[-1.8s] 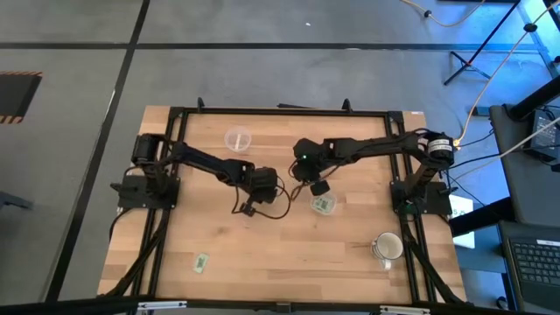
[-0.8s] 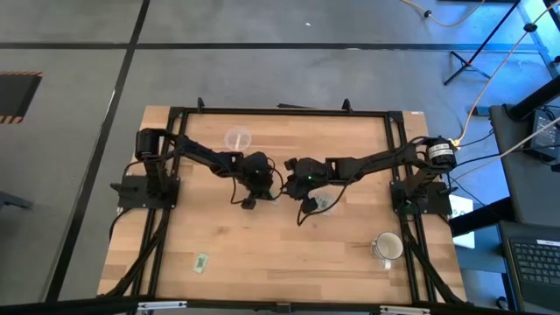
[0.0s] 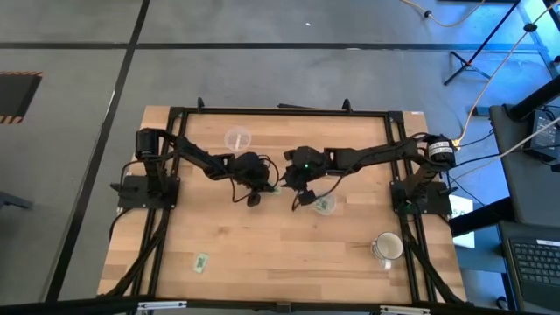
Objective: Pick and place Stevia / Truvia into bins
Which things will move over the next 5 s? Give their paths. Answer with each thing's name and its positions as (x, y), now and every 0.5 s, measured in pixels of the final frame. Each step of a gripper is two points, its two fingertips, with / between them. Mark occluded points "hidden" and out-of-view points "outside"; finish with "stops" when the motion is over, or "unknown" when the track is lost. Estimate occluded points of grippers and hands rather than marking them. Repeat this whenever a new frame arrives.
green and white sweetener packet: (273, 189) (275, 183) (276, 179) (276, 178) (276, 176) (276, 175) hidden hidden hidden hidden hidden
robot's left gripper: (271, 191)/(271, 191) (272, 185)/(272, 185) (274, 178)/(274, 178) stops
robot's right gripper: (281, 185)/(279, 180) (285, 168)/(287, 162) (286, 169)/(290, 165) (285, 170)/(288, 167) (285, 168)/(289, 164) (280, 165)/(283, 161) (285, 171)/(289, 168) (281, 172)/(285, 169) (280, 170)/(285, 167) (278, 174)/(282, 171) (276, 174)/(280, 171)

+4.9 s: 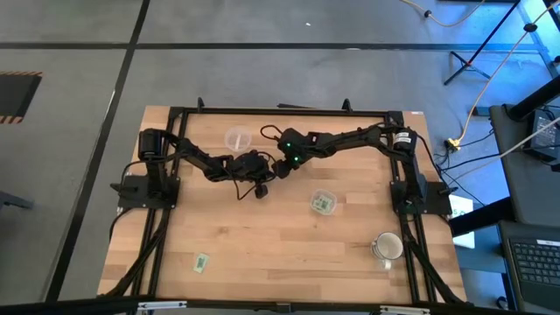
robot's left gripper: (273, 176)/(273, 176) (273, 176)/(273, 176) (274, 176)/(274, 176) (275, 173)/(276, 177) (270, 175)/(271, 180) (269, 173)/(270, 178) (269, 173)/(270, 177) (269, 173)/(270, 177) (269, 172)/(270, 177) (251, 193)/(250, 198) (237, 223)/(237, 224)
robot's right gripper: (276, 174)/(280, 171) (277, 175)/(280, 172) (279, 175)/(279, 174) (278, 174)/(278, 173) (303, 171)/(304, 171) (327, 193)/(327, 192) (324, 198)/(324, 197) (325, 201)/(326, 199) (323, 190)/(325, 183) (295, 178)/(295, 170) (278, 171)/(276, 164)

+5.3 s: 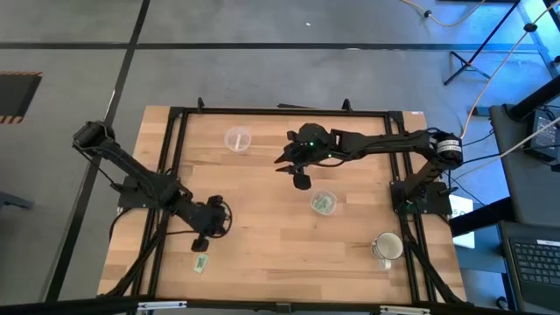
green and white sweetener packet: (200, 262) hidden hidden hidden hidden hidden hidden hidden hidden hidden (274, 190)
robot's left gripper: (226, 233)/(226, 234) (204, 260)/(204, 260) (197, 268)/(197, 268) (201, 250)/(201, 250) (212, 236)/(212, 236) (228, 218)/(228, 219) (248, 202)/(248, 202) (258, 196)/(258, 196) (266, 192)/(266, 192) stops
robot's right gripper: (276, 171)/(275, 163) (277, 169)/(276, 162) (277, 168)/(277, 161) (277, 168)/(276, 161) (277, 168)/(277, 161) (281, 171)/(281, 165) (281, 167)/(283, 163) (277, 172)/(280, 167) (275, 181)/(278, 175) (276, 183)/(280, 178) (277, 188)/(281, 183)

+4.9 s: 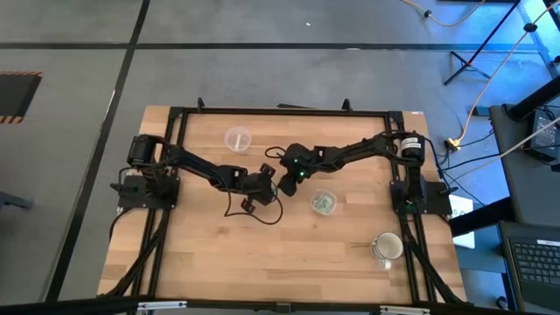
green and white sweetener packet: (274, 190) (274, 189) (275, 188) (275, 188) (287, 180) (298, 173) hidden hidden hidden hidden (321, 202)
robot's left gripper: (269, 191)/(269, 192) (271, 189)/(271, 190) (271, 189)/(271, 190) (272, 188)/(272, 189) (269, 179)/(268, 185) (259, 169)/(260, 174) (249, 160)/(250, 165) (248, 161)/(249, 166) (248, 161)/(249, 166) (248, 161)/(249, 166) (243, 152)/(244, 157)
robot's right gripper: (277, 187)/(281, 182) (277, 189)/(280, 185) (278, 188)/(280, 186) (279, 187)/(279, 187) (279, 182)/(279, 182) (314, 175)/(314, 175) (330, 192)/(330, 192) (326, 201)/(326, 201) (323, 205)/(323, 204) (321, 204)/(324, 200) (324, 177)/(326, 172)

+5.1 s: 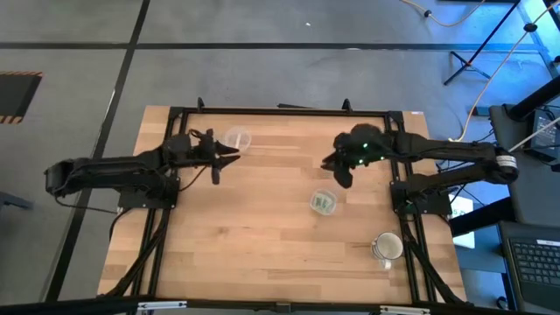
robot's left gripper: (239, 150)/(240, 155) (223, 145)/(224, 150) (214, 142)/(215, 146) (213, 141)/(215, 145) (213, 142)/(215, 146) (217, 145)/(219, 149) (215, 141)/(217, 145) stops
robot's right gripper: (321, 169)/(323, 164) (330, 157)/(330, 151) (343, 155)/(344, 150) (352, 154)/(353, 148) (360, 151)/(361, 146) (357, 151)/(358, 146) stops

